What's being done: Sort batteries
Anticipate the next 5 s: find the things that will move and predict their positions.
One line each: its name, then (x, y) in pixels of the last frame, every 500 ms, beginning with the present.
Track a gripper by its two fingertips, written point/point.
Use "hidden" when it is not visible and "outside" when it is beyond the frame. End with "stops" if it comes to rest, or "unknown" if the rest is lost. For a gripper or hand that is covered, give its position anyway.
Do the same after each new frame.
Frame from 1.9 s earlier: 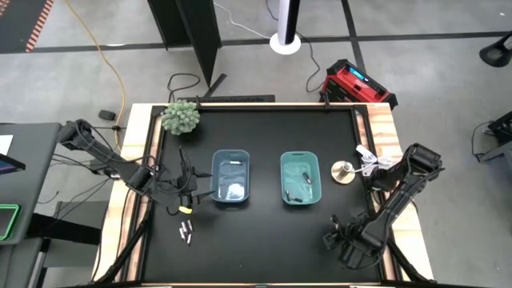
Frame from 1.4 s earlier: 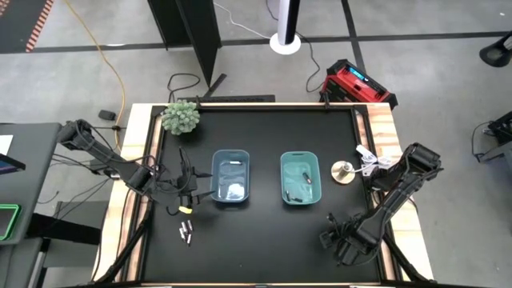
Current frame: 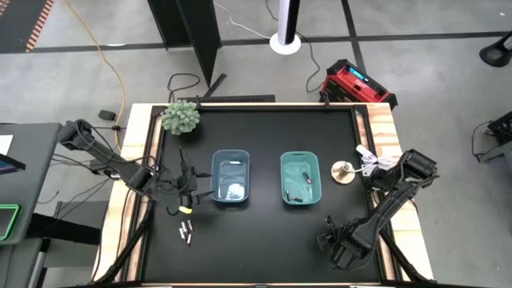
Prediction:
right gripper: (337, 226)/(328, 231) (335, 226)/(329, 231) (333, 226)/(328, 230) (319, 212)/(315, 215) (302, 188)/(297, 194) (311, 192)/(304, 201) (334, 215)/(325, 223) (348, 229)/(338, 235) (348, 229)/(340, 234) (344, 230)/(340, 233) (329, 221)/(325, 224)

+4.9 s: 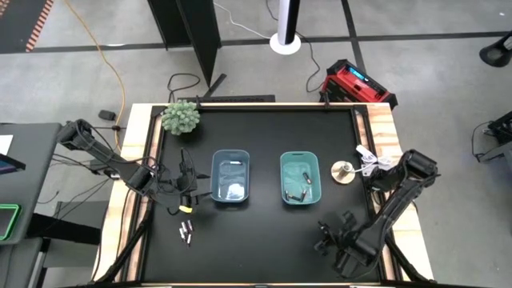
left gripper: (210, 177)/(212, 193) (210, 177)/(212, 193) (210, 178)/(211, 194) (193, 216)/(183, 226) (194, 220)/(184, 227) (194, 222)/(185, 226) stops
right gripper: (337, 229)/(332, 232) (300, 190)/(297, 194) (294, 181)/(289, 190) (299, 186)/(291, 198) stops

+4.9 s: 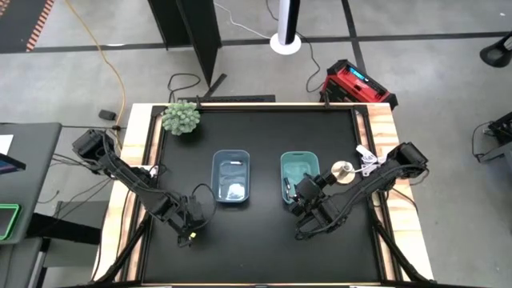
left gripper: (198, 224)/(187, 227) (196, 224)/(188, 227) (195, 225)/(189, 227) (197, 219)/(192, 222) (224, 180)/(222, 185) (226, 172)/(223, 182) (207, 199)/(201, 207) (188, 226)/(178, 232) (187, 227)/(177, 233) stops

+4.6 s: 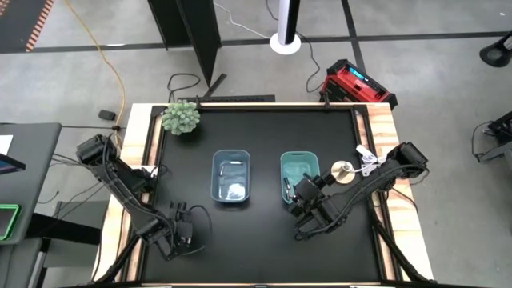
left gripper: (185, 229)/(176, 234) (185, 229)/(176, 235) (184, 230)/(176, 235) (184, 230)/(176, 236) (184, 231)/(177, 236) (184, 232)/(178, 236) (182, 233)/(177, 236) (176, 234)/(172, 237) (196, 210)/(193, 214) (225, 178)/(224, 184) (214, 187)/(211, 197)

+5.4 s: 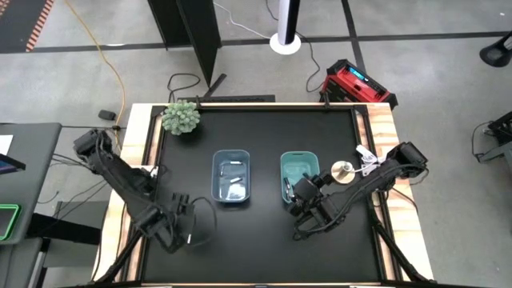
left gripper: (186, 222)/(176, 228) (186, 225)/(179, 229) (187, 227)/(181, 229) (193, 219)/(188, 222) (210, 199)/(206, 202) (229, 174)/(228, 180) (221, 181)/(218, 191) (200, 219)/(191, 225) (197, 227)/(188, 232) (193, 236)/(185, 239) (192, 236)/(186, 239)

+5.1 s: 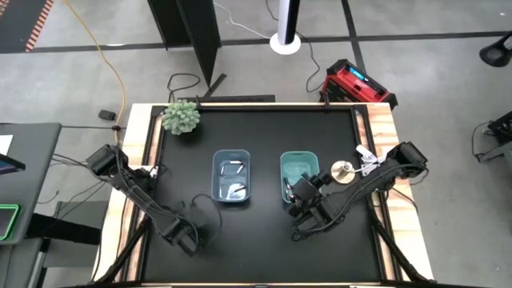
left gripper: (191, 236)/(186, 238) (217, 201)/(214, 205) (228, 176)/(229, 184) (224, 183)/(228, 190) (221, 196)/(221, 199) (220, 193)/(220, 196) (216, 183)/(216, 185) (211, 172)/(211, 174) (208, 170)/(208, 171) (205, 168)/(205, 169) (202, 166)/(202, 167)
right gripper: (298, 187)/(290, 198) (296, 186)/(288, 198) (296, 186)/(288, 198) (291, 190)/(283, 200) (273, 201)/(268, 206) (269, 202)/(269, 204) (293, 184)/(293, 186) (317, 166)/(317, 167) stops

